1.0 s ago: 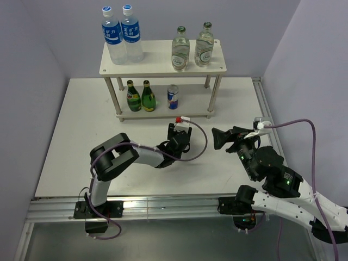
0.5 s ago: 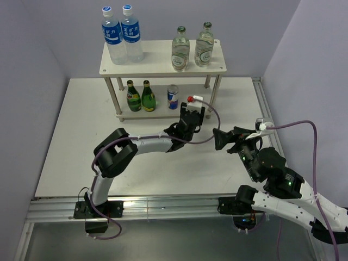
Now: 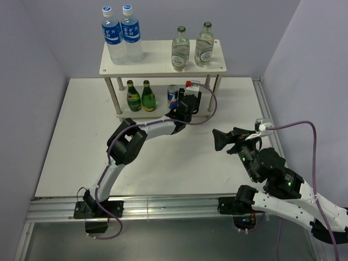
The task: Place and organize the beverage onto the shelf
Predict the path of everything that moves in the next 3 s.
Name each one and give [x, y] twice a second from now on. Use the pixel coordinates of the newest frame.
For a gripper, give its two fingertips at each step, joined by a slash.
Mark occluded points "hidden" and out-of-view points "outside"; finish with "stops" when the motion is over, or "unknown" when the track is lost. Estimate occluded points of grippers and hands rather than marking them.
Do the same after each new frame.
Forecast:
robot's left gripper: [186, 95]/[196, 97] [183, 92]/[200, 95] [181, 104]/[198, 107] [174, 122]/[192, 125] [140, 118]/[164, 123] [104, 116]/[127, 116] [101, 117]/[125, 116]
robot's right gripper: [213, 128]/[233, 127] [213, 128]/[232, 127] [213, 128]/[233, 127] [210, 129]/[230, 127] [219, 111]/[237, 107] [235, 115]/[255, 112] [232, 116]/[252, 112]

